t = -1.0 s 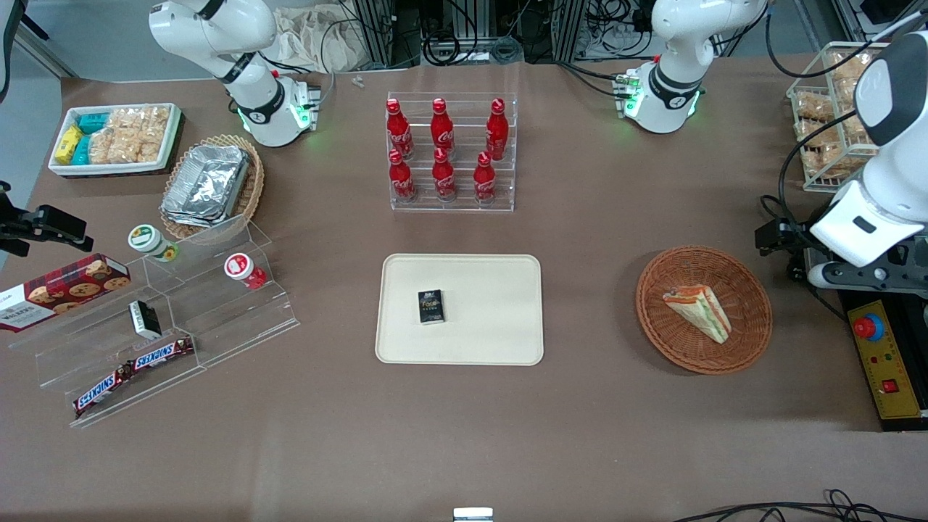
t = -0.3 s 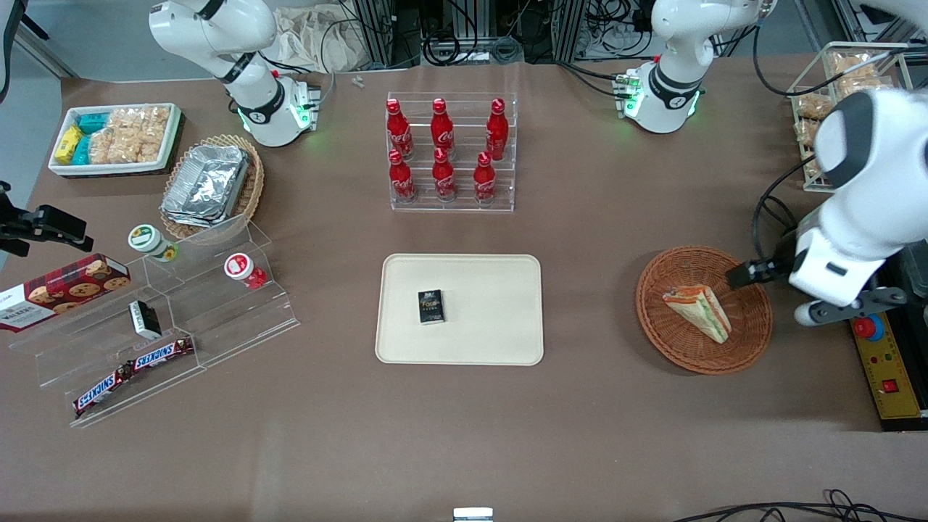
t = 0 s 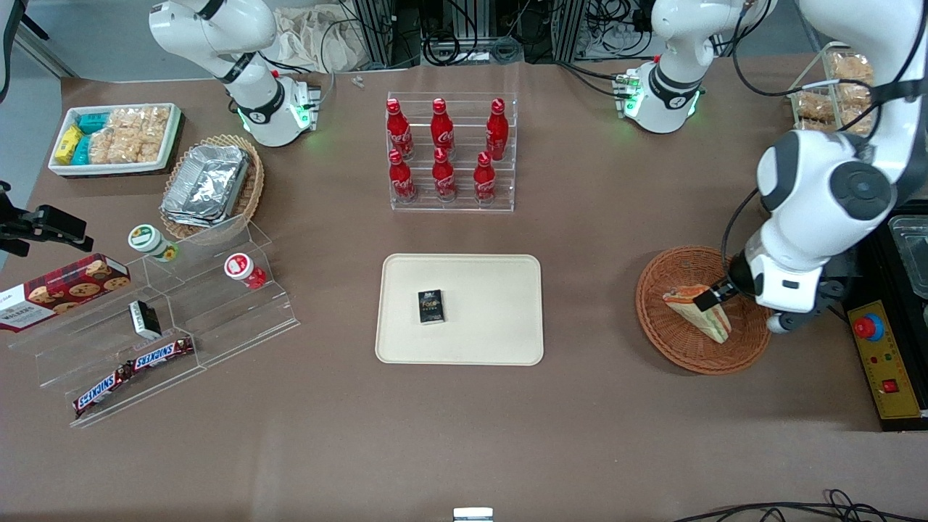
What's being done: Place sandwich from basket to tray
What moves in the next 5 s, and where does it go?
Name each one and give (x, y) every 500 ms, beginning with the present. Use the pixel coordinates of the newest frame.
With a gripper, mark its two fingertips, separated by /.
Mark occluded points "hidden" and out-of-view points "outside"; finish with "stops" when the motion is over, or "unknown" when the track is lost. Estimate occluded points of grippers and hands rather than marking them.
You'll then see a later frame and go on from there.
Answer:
wrapped triangular sandwich: (699, 310) (699, 310) (699, 310) (699, 310) (699, 310) (699, 310) (698, 310) (712, 302) (702, 291) hidden hidden
gripper: (705, 312)/(739, 289) (703, 318)/(729, 289) (694, 328)/(718, 299) (699, 328)/(721, 299) (707, 328)/(729, 299) (699, 324)/(721, 296) (696, 319)/(707, 306) (717, 306)/(726, 298) (667, 291)/(675, 289) (544, 304)/(552, 304) (515, 309)/(522, 310)

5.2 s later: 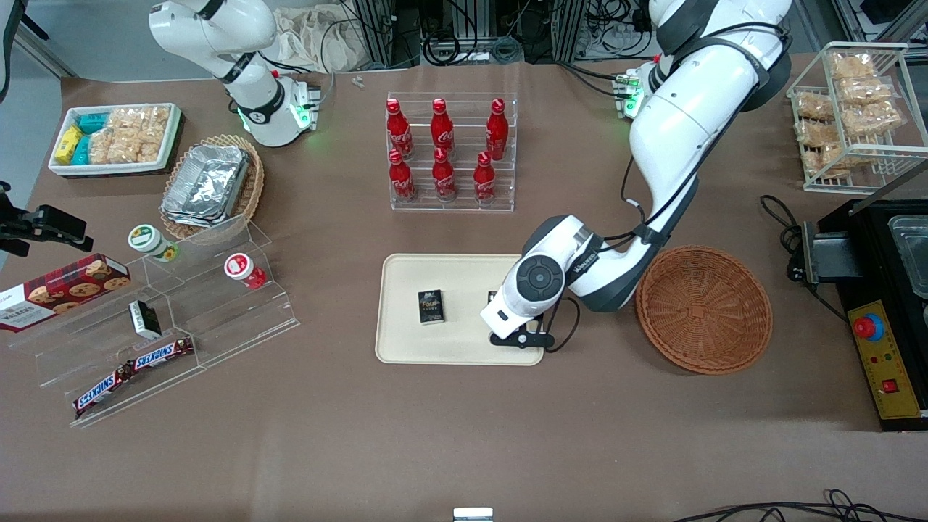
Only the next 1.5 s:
gripper: (511, 308)/(518, 308) (522, 312)/(545, 312) (613, 294)/(663, 293) (720, 284)/(776, 289)

